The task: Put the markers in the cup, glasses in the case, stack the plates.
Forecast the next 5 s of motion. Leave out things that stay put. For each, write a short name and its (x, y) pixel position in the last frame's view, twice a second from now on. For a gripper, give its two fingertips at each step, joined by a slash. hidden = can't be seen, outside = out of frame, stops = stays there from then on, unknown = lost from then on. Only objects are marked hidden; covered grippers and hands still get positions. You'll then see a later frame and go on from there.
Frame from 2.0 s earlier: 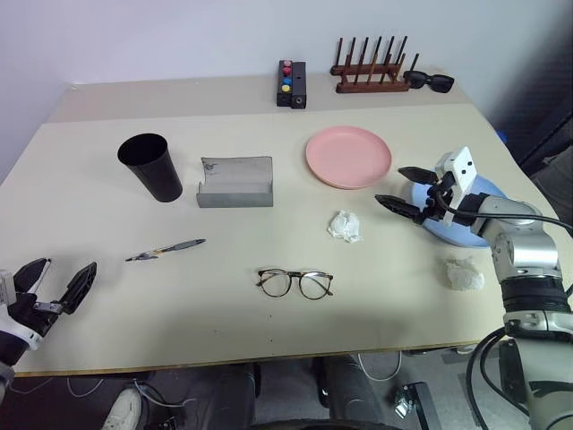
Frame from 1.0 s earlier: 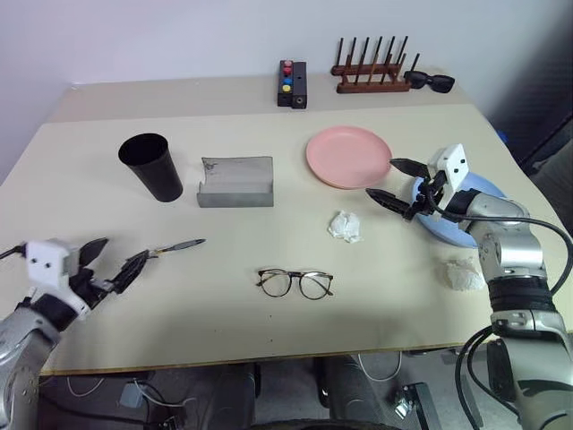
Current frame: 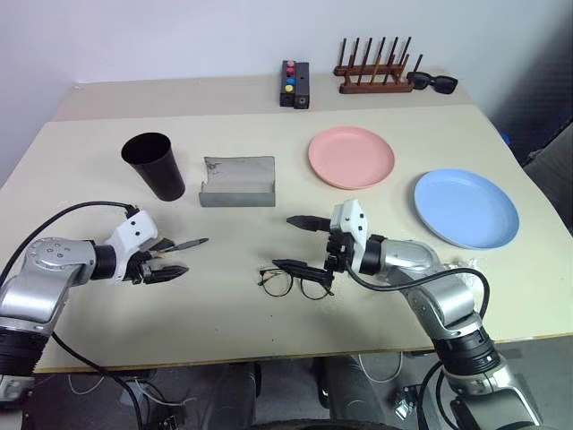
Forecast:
gray pen: (169, 249) (180, 245) (103, 88) (114, 90) (126, 114) (139, 138) (153, 156) (155, 156) (158, 156) (168, 152) hidden
white marker with black cap: hidden hidden (30, 289) (30, 289) (28, 292) (25, 294) (27, 292) (32, 290) (38, 288) (56, 103) (129, 93)
left gripper: (174, 243)/(189, 269) (184, 239)/(187, 243) (100, 83)/(108, 84) (111, 88)/(118, 87) (71, 114)/(88, 111) (32, 140)/(58, 134) (0, 202)/(32, 195) (16, 239)/(37, 235) (32, 276)/(42, 275) (48, 99)/(59, 97) (124, 82)/(132, 81)
right gripper: (286, 219)/(272, 262) (274, 218)/(260, 261) (261, 202)/(244, 244) (248, 180)/(226, 220) (249, 180)/(226, 220) (250, 180)/(226, 220) (248, 182)/(225, 221) (245, 184)/(222, 224) (242, 186)/(219, 227) (239, 185)/(218, 226) (249, 176)/(225, 214)

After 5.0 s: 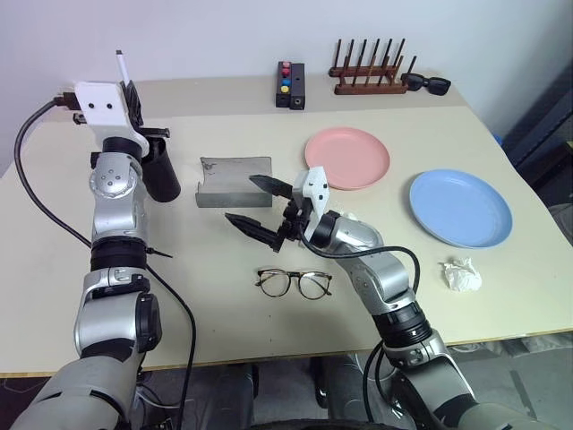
white marker with black cap: (129, 93) (138, 109) (140, 115) hidden hidden (161, 161) stops
gray glasses case: (235, 183) (235, 183) (235, 183) (235, 183) (235, 183) (235, 183) (238, 186) (255, 205) (274, 228) stops
left gripper: (124, 82)/(132, 81) (131, 99)/(140, 98) (133, 105)/(141, 103) (150, 102)/(168, 109) (178, 95)/(211, 115) (215, 160)/(238, 190) (222, 199)/(236, 221) (243, 228)/(248, 235) (257, 245)/(263, 255) (266, 218)/(269, 252) (302, 255)/(294, 292)
right gripper: (249, 176)/(225, 214) (259, 166)/(232, 200) (259, 161)/(232, 196) (262, 160)/(234, 194) (266, 160)/(238, 192) (282, 168)/(257, 202) (285, 180)/(263, 215) (303, 197)/(283, 234) (325, 205)/(305, 242) (335, 214)/(315, 250) (342, 233)/(323, 270)

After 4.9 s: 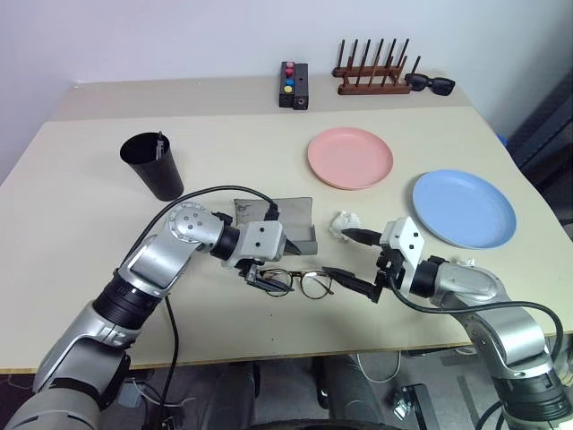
gray glasses case: (274, 228) (277, 227) (278, 227) (279, 228) (279, 228) (279, 228) (279, 229) (279, 232) (279, 238) (279, 242) (277, 243)
clear-lens eyeglasses: (295, 283) (297, 283) (299, 284) (295, 277) (267, 212) (273, 227) (277, 236) (278, 237) (278, 237) hidden hidden
left gripper: (301, 254)/(294, 290) (304, 263)/(295, 297) (303, 274)/(300, 292) (295, 276)/(297, 281) (269, 212)/(270, 217) (275, 228)/(276, 233) (279, 209)/(282, 225) (273, 181)/(277, 196) (260, 205)/(261, 210) (266, 225)/(266, 229) (262, 224)/(263, 228)
right gripper: (341, 231)/(322, 268) (346, 239)/(328, 277) (346, 236)/(327, 273) (352, 230)/(332, 267) (356, 229)/(337, 265) (345, 231)/(325, 267) (339, 231)/(319, 268) (335, 231)/(316, 267) (333, 230)/(314, 266) (335, 208)/(315, 245) (342, 191)/(331, 216)

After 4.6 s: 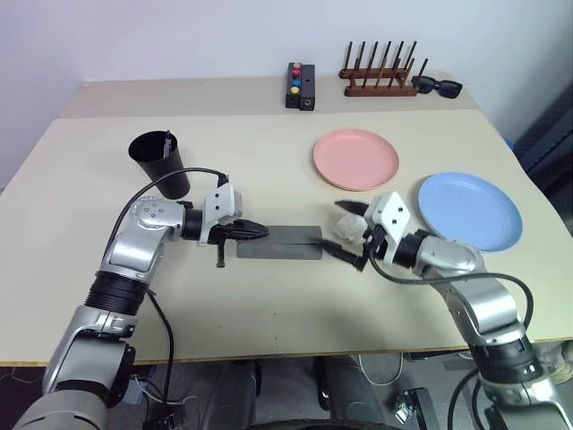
pink plate: (355, 159) (358, 154) (361, 148) (403, 167) (451, 196) (471, 208) (472, 209) stops
crumpled white tissue: (350, 228) (347, 227) (345, 227) (347, 227) (349, 227) (351, 228) (353, 228) (417, 189) (469, 212) stops
left gripper: (269, 229)/(269, 233) (261, 223)/(261, 227) (252, 217)/(254, 220) (263, 217)/(265, 220) (274, 217)/(276, 221) (275, 215)/(277, 219) (271, 214)/(273, 218) (276, 215)/(278, 219) (294, 214)/(295, 218) (308, 230)/(309, 234) (316, 235)/(317, 238)
right gripper: (335, 202)/(315, 240) (343, 188)/(335, 210) (352, 174)/(355, 180) (393, 184)/(390, 197) (442, 198)/(430, 220) (427, 203)/(412, 229) (361, 212)/(346, 231) (418, 185)/(414, 190) (475, 210)/(453, 214) (490, 242)/(458, 261) (474, 272)/(465, 277)

